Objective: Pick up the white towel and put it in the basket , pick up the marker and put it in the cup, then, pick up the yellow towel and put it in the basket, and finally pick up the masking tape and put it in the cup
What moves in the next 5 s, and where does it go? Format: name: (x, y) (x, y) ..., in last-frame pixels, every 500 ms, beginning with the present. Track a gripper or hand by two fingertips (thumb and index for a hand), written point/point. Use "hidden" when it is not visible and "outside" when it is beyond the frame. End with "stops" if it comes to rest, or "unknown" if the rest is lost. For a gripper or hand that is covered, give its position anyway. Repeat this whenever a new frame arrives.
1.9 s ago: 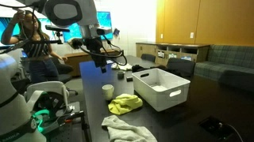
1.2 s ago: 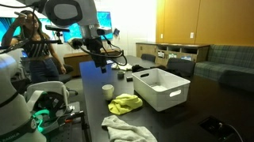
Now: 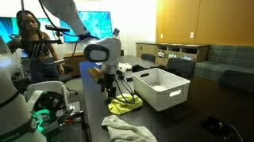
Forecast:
white towel: (129, 132) (129, 132) (129, 132) (129, 132) (128, 132) (128, 131) (128, 130) (131, 127) (132, 120) (135, 104) (140, 84)
hand on the left: (15, 39)/(19, 38) outside outside outside outside outside outside (27, 26)/(31, 27) (33, 19)/(37, 20) (43, 14)/(47, 14) (53, 13)/(57, 13)
gripper: (109, 101)/(103, 93) (108, 111)/(103, 102) (111, 120)/(106, 111) (115, 123)/(110, 113) (116, 125)/(112, 115) (114, 124)/(112, 115) (115, 121)/(113, 118) (124, 110)/(124, 109) (132, 92)/(131, 92) (133, 64)/(132, 64) (135, 37)/(134, 37)

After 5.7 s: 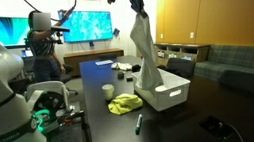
white towel: (146, 57) (155, 54) (162, 53) (161, 67) (160, 80) (160, 89) stops
hand on the left: (67, 12)/(70, 10) (70, 20)/(74, 18) (71, 27)/(75, 25) (53, 27)/(56, 26) (34, 28)/(37, 28) (20, 30)/(23, 30) (14, 34)/(18, 34) (18, 39)/(22, 39) (20, 44)/(25, 44) (21, 46)/(25, 46) outside
gripper: (146, 17)/(146, 17) (157, 9)/(157, 9) (164, 19)/(164, 19) (168, 27)/(163, 29) (161, 41)/(151, 43) (153, 67)/(142, 66) (134, 97)/(124, 92) (124, 110)/(114, 104) (132, 110)/(120, 106) (137, 111)/(125, 108) (137, 117)/(124, 113)

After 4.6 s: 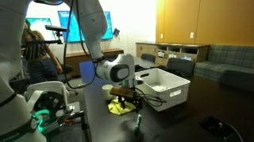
green marker: (137, 124) (137, 124) (137, 124) (137, 124) (138, 124) (140, 124) (141, 123) (137, 117) (129, 104) (122, 89) (113, 79)
hand on the left: (21, 46)/(25, 47) outside outside outside outside outside outside outside (26, 37)/(31, 38) (30, 36)/(34, 36) (29, 35)/(32, 36)
gripper: (137, 112)/(125, 109) (138, 117)/(125, 113) (142, 117)/(129, 113) (145, 120)/(132, 116) (147, 124)/(134, 119) (146, 123)/(140, 121) (145, 123)/(142, 122) (141, 117)/(138, 115) (132, 104)/(129, 103) (124, 87)/(122, 87) (116, 78)/(113, 78)

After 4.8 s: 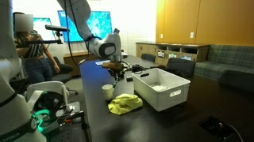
green marker: (116, 82) (108, 76) (105, 73) (106, 80) (107, 86) (108, 90) (108, 91) (108, 91) (108, 91) hidden hidden
hand on the left: (30, 35)/(34, 36) (26, 36)/(30, 36) (24, 37)/(28, 38) outside outside outside outside (18, 35)/(22, 36) (18, 37)/(21, 38) (21, 40)/(25, 41) (23, 43)/(27, 43)
gripper: (119, 81)/(117, 81) (111, 74)/(109, 74) (107, 70)/(105, 70) (108, 75)/(106, 74) (111, 81)/(109, 81) (113, 82)/(111, 82) (113, 82)/(107, 82) (113, 78)/(104, 78) (116, 86)/(107, 84) (121, 98)/(111, 94) (126, 100)/(116, 96)

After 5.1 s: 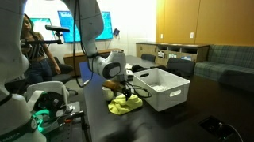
yellow towel: (125, 104) (125, 104) (125, 104) (125, 105) (127, 105) (131, 106) (137, 107) (145, 103) (145, 91) (145, 79) (150, 71)
hand on the left: (23, 43)/(27, 44) outside outside outside outside outside (18, 38)/(21, 38) (26, 24)/(30, 25) (33, 21)/(37, 23) (40, 19)/(43, 22) (48, 25)/(51, 26)
gripper: (127, 100)/(116, 96) (126, 103)/(115, 99) (124, 110)/(115, 104) (126, 113)/(117, 107) (125, 113)/(120, 110) (127, 112)/(126, 112) (134, 104)/(133, 104) (144, 93)/(143, 92) (138, 76)/(138, 76) (141, 63)/(141, 63) (148, 53)/(148, 53)

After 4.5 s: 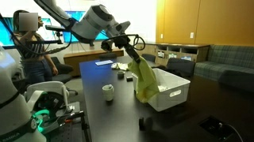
yellow towel: (145, 80) (150, 72) (154, 63) (159, 56) (160, 67) (160, 86) (161, 88) stops
black tape roll: (141, 123) (142, 120) (142, 116) stops
hand on the left: (39, 19)/(42, 22) (47, 24)/(51, 26) (56, 29)/(59, 30) (63, 35)/(67, 34) (63, 36)/(66, 35) (46, 33)/(50, 33) (27, 30)/(31, 32) (23, 36)/(27, 37) (22, 42)/(27, 43) (27, 47)/(31, 48) (26, 51)/(31, 52)
gripper: (141, 64)/(141, 64) (148, 53)/(147, 53) (154, 44)/(153, 44) (158, 41)/(157, 41) (161, 48)/(160, 48) (164, 53)/(158, 53) (152, 71)/(143, 70) (135, 92)/(128, 87) (128, 101)/(125, 92) (132, 103)/(129, 94) (136, 109)/(134, 99)

